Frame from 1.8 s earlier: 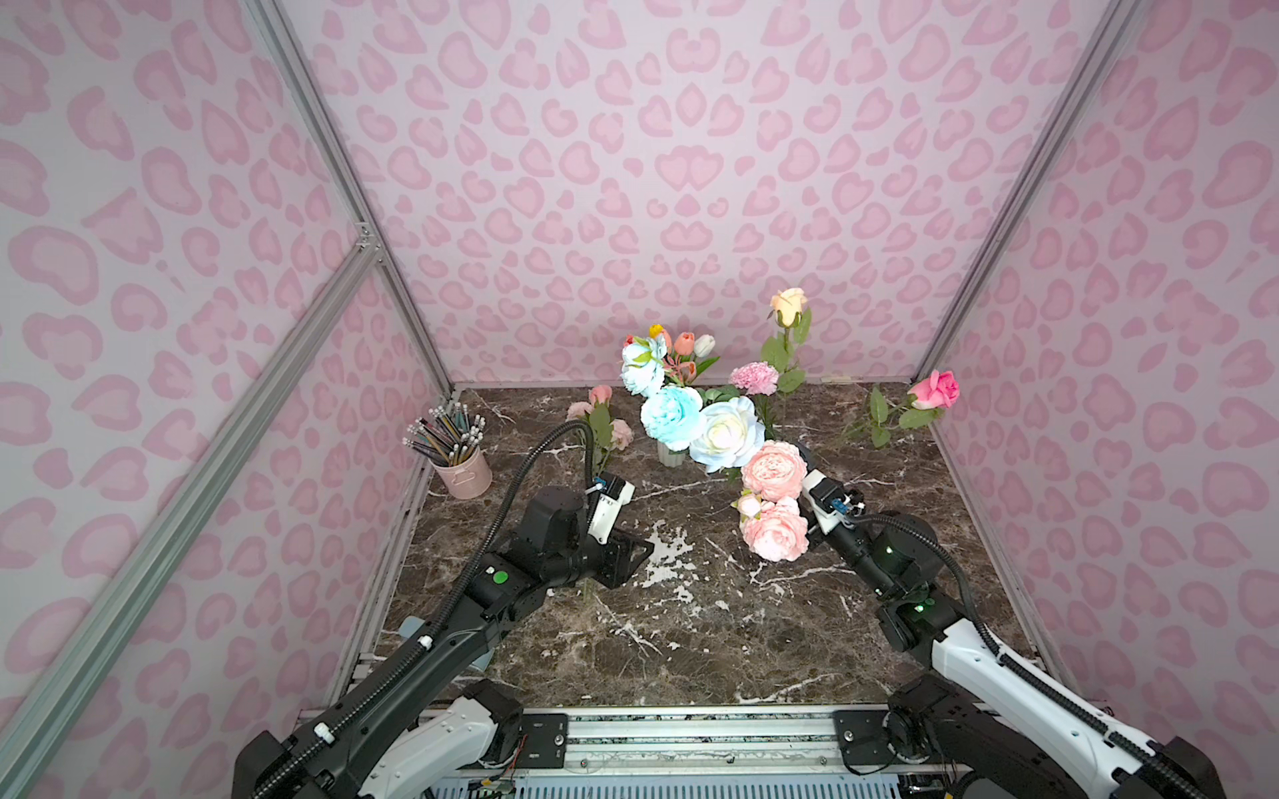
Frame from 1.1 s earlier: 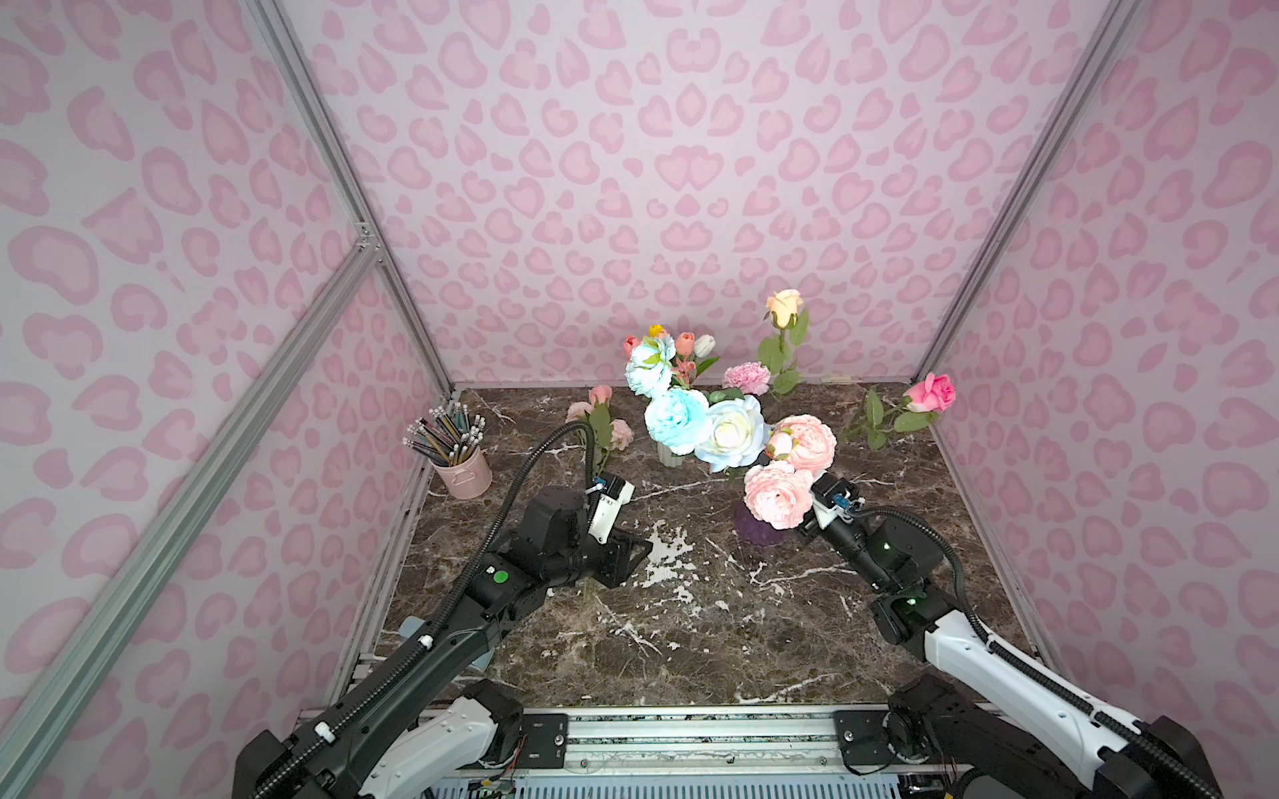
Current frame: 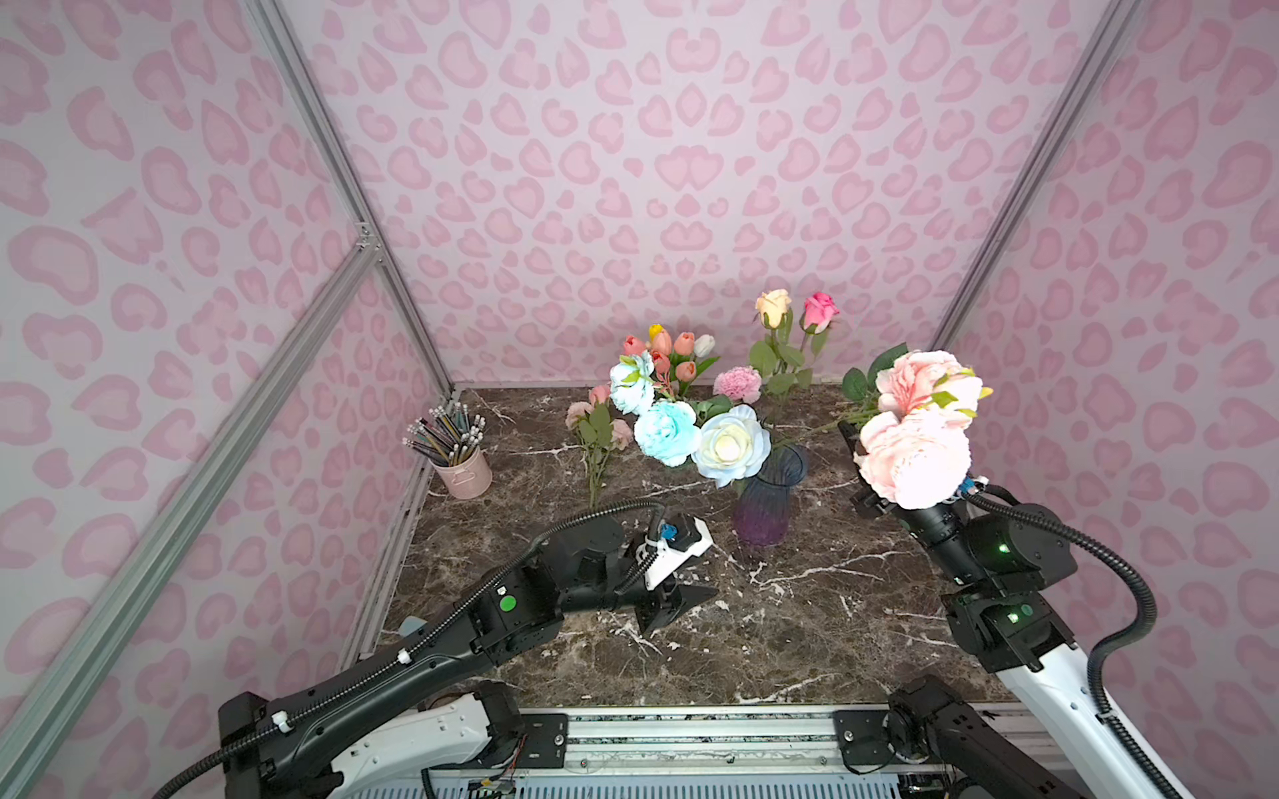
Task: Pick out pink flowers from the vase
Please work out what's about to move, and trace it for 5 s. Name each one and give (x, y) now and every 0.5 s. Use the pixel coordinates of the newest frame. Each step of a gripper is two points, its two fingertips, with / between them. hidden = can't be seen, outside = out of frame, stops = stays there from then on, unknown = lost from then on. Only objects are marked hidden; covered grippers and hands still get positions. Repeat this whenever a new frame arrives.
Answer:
pale pink peony stem: (899, 427) (959, 442) (945, 462) (939, 491) (904, 453) (786, 405) (652, 340) (554, 332) (559, 393) (564, 428) (563, 440)
robot's left gripper: (704, 561)/(716, 592) (740, 526)/(754, 560) (748, 525)/(761, 561) (771, 507)/(785, 543) (783, 527)/(784, 531) (704, 501)/(705, 504) (591, 444)/(594, 446) (565, 452)/(567, 452) (566, 484)/(568, 483) (570, 505)/(572, 505) (569, 513)/(575, 511)
robot's right gripper: (843, 420)/(845, 419) (873, 430)/(875, 429) (857, 457)/(858, 455) (824, 506)/(825, 504) (820, 510)/(821, 508) (826, 531)/(838, 496) (813, 525)/(824, 492) (822, 505)/(835, 477) (826, 500)/(841, 477) stops

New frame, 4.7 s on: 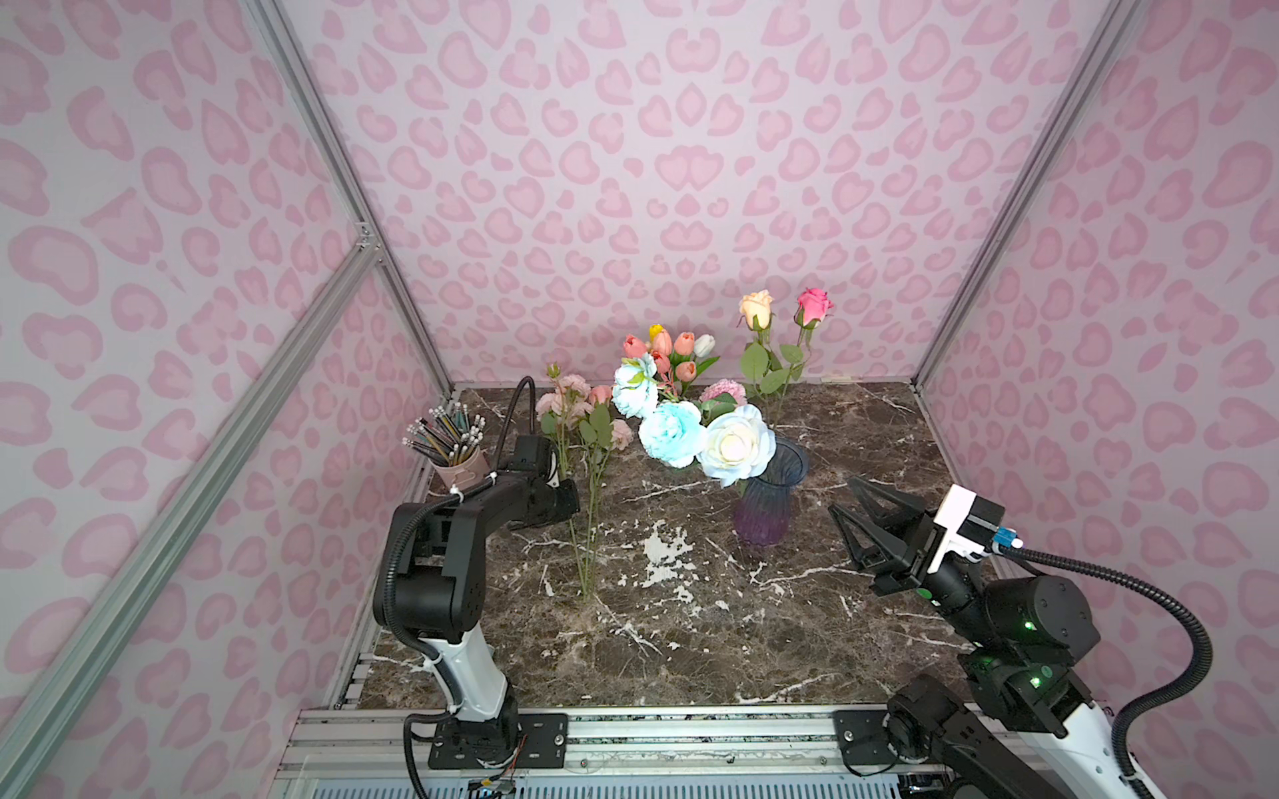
bright pink rose: (797, 358) (797, 358) (797, 358) (797, 358) (797, 358) (799, 357) (807, 357) (816, 356) (845, 336) (885, 312) (921, 292)
robot's left gripper: (570, 510)/(573, 509) (565, 513)/(576, 509) (572, 489)/(592, 483) (623, 513)/(643, 519) (625, 533)/(645, 544) (622, 530)/(642, 540) (623, 530)/(641, 540) (625, 531)/(643, 542) (617, 514)/(637, 524) (616, 509)/(636, 519) (632, 517)/(649, 532)
robot's right gripper: (831, 503)/(847, 478) (832, 505)/(848, 481) (830, 452)/(850, 441) (810, 426)/(829, 423) (797, 413)/(817, 411) (779, 403)/(798, 401) (773, 405)/(781, 404) (782, 404)/(784, 404) (808, 384)/(809, 384) (835, 368)/(836, 367) (854, 354)/(856, 353)

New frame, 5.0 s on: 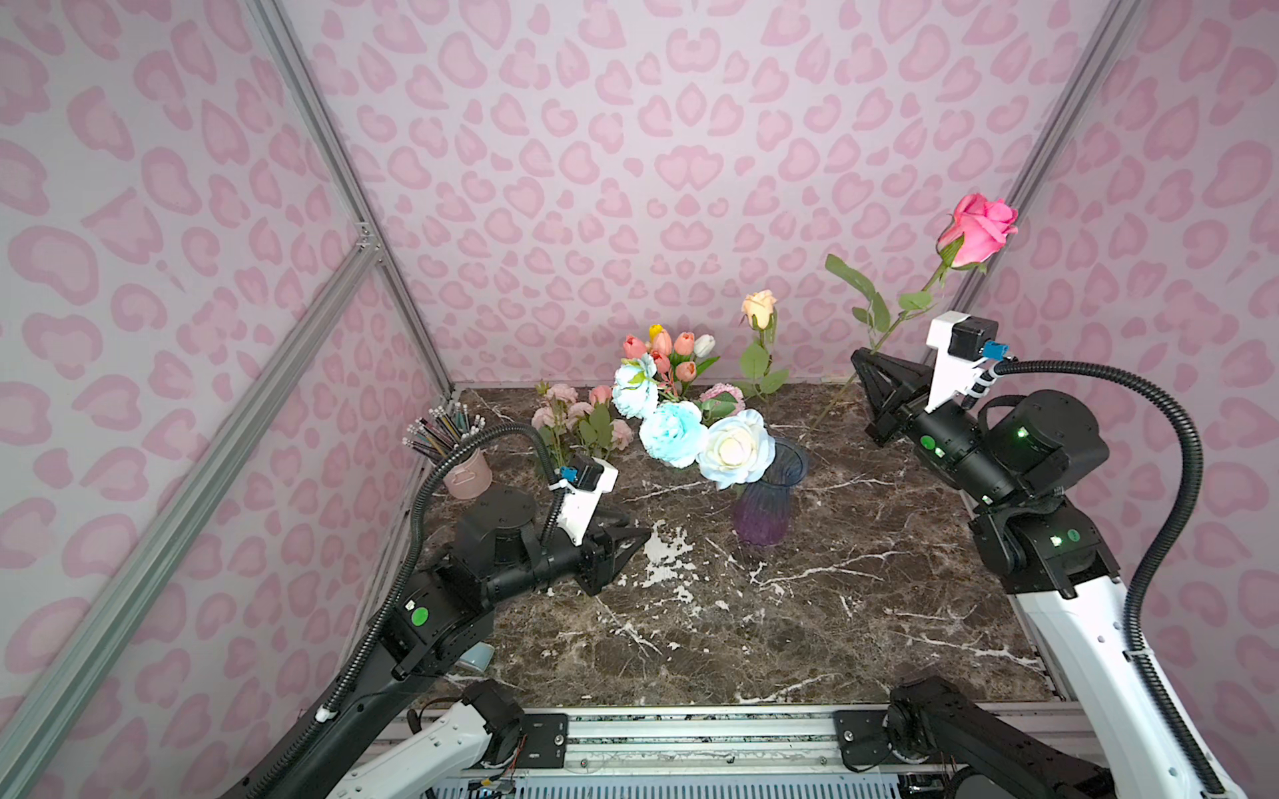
bright pink rose: (921, 292) (895, 335) (808, 396) (743, 417) (733, 407) (723, 398) (691, 385) (568, 361) (571, 363) (514, 356) (542, 409)
robot's left gripper: (632, 517)/(649, 532) (647, 533)/(661, 558) (645, 517)/(661, 548) (667, 518)/(679, 556) (685, 497)/(698, 532) (699, 520)/(700, 522) (685, 509)/(686, 512) (601, 483)/(603, 485) (576, 477)/(579, 478) (547, 454)/(549, 454) (578, 473)/(580, 473)
robot's right gripper: (854, 354)/(856, 353) (843, 403)/(844, 402) (756, 477)/(757, 475) (708, 485)/(708, 483) (700, 487)/(700, 485) (704, 486)/(704, 484) (714, 496)/(721, 466) (748, 500)/(762, 460) (771, 473)/(790, 442) (790, 460)/(813, 436) (795, 472)/(819, 448)

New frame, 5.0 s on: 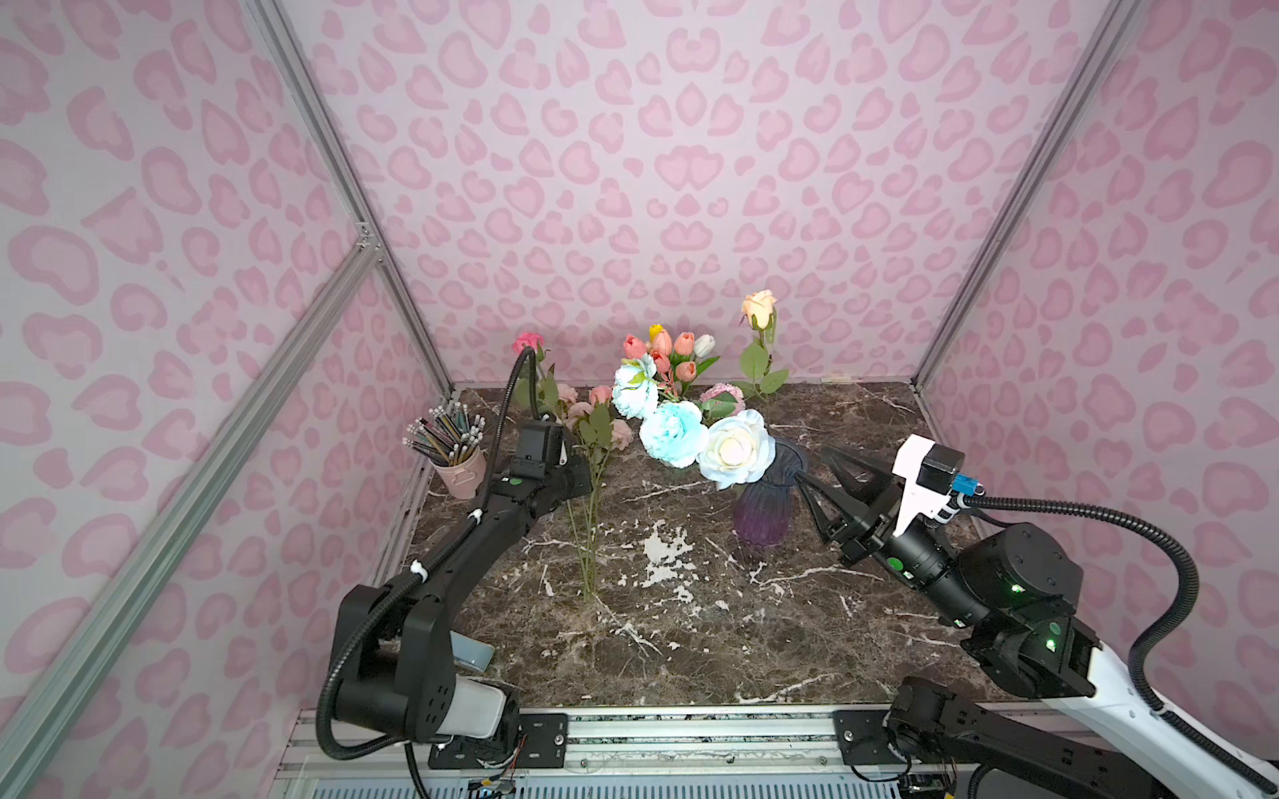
bright pink rose: (542, 409) (570, 417) (575, 426) (580, 434) stops
pink carnation: (733, 411) (733, 411) (733, 411) (733, 411) (733, 411) (733, 411) (733, 411) (735, 410) (754, 395) (791, 370) (859, 334)
robot's left gripper: (578, 473)/(580, 473) (578, 470)/(579, 470) (583, 482)/(586, 481) (572, 483)/(588, 478) (614, 509)/(632, 512) (614, 531)/(632, 539) (609, 528)/(627, 536) (609, 528)/(627, 536) (609, 529)/(626, 536) (619, 517)/(636, 526) (668, 523)/(680, 545)
robot's right gripper: (795, 472)/(819, 448) (806, 472)/(830, 448) (814, 470)/(839, 448) (830, 426)/(852, 422) (776, 434)/(790, 422) (746, 434)/(759, 419) (734, 439)/(746, 423) (737, 437)/(739, 434) (757, 424)/(757, 424) (789, 387)/(790, 387) (836, 357)/(837, 356)

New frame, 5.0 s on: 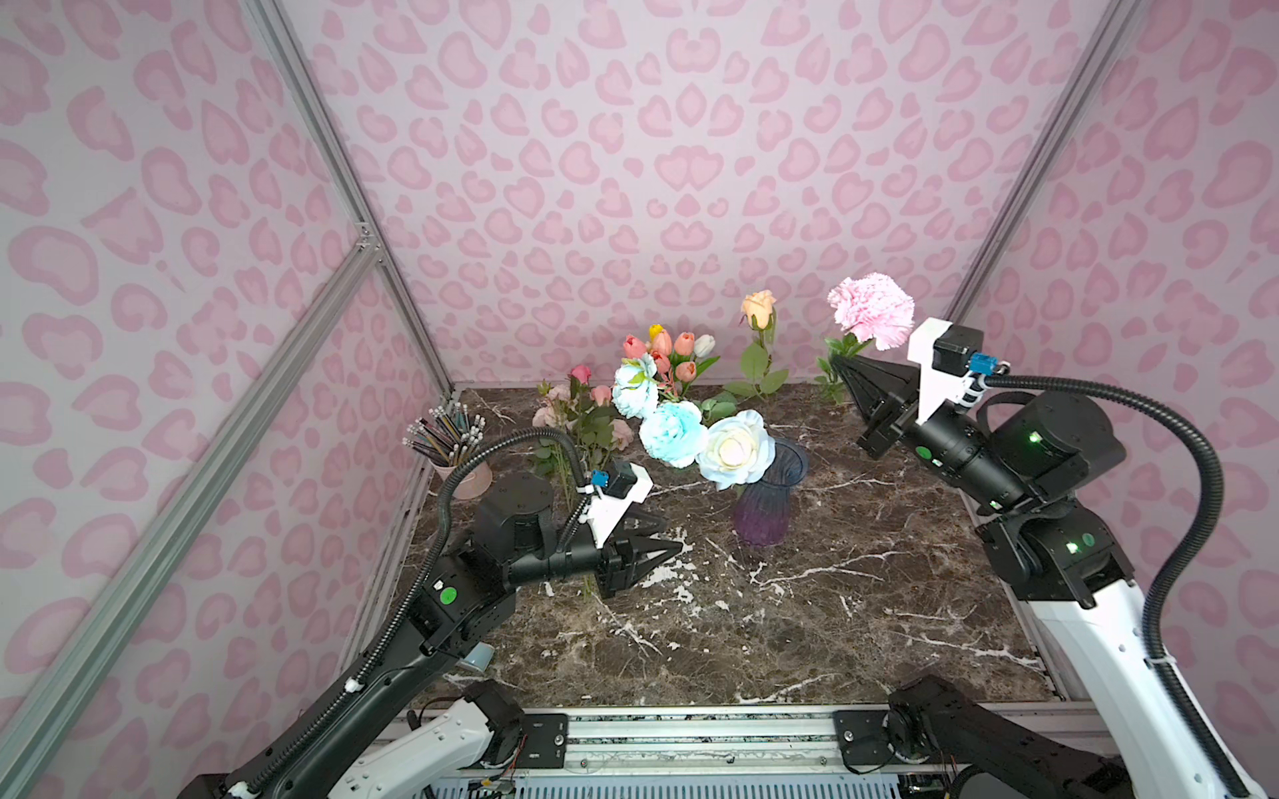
pink carnation: (859, 334) (859, 413) (747, 491) (693, 491) (696, 486) (664, 466) (589, 427) (562, 389) (547, 407) (556, 426) (560, 432)
robot's left gripper: (668, 523)/(680, 545) (667, 523)/(682, 562) (667, 524)/(682, 568) (672, 532)/(682, 574) (677, 548)/(678, 550) (653, 526)/(653, 528) (591, 493)/(593, 494) (563, 467)/(565, 467) (561, 478)/(562, 477) (563, 483)/(564, 483) (571, 488)/(580, 485)
robot's right gripper: (836, 357)/(837, 356) (835, 439)/(836, 438) (731, 512)/(731, 512) (679, 508)/(679, 507) (680, 507)/(680, 506) (694, 509)/(701, 483) (725, 519)/(734, 489) (739, 530)/(746, 501) (762, 535)/(769, 508) (764, 535)/(771, 508) (752, 533)/(761, 507)

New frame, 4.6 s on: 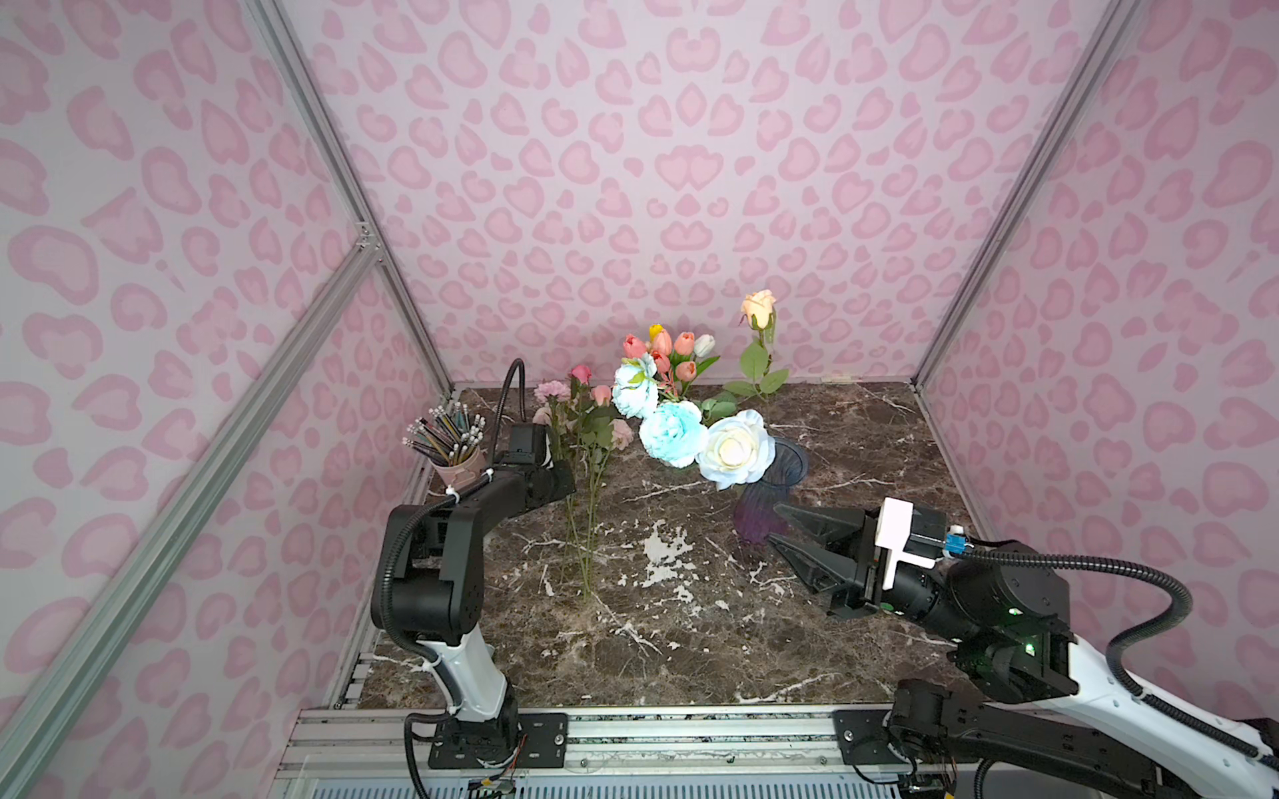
purple glass vase: (767, 495) (767, 495) (767, 495) (767, 495) (767, 495) (767, 495) (765, 489) (764, 466) (759, 442) stops
robot's left gripper: (564, 485)/(565, 484) (568, 489)/(582, 484) (554, 473)/(575, 465) (597, 487)/(620, 488) (604, 529)/(626, 538) (602, 540)/(624, 550) (603, 540)/(625, 551) (605, 542)/(627, 553) (608, 544)/(629, 554) (609, 538)/(630, 548) (636, 470)/(655, 478)
robot's right gripper: (765, 534)/(773, 508) (751, 532)/(760, 506) (789, 468)/(801, 452) (851, 397)/(868, 400) (796, 518)/(811, 517) (758, 530)/(787, 528) (760, 513)/(786, 514) (770, 482)/(795, 488) (772, 455)/(794, 463) (782, 452)/(805, 459) (772, 478)/(788, 475)

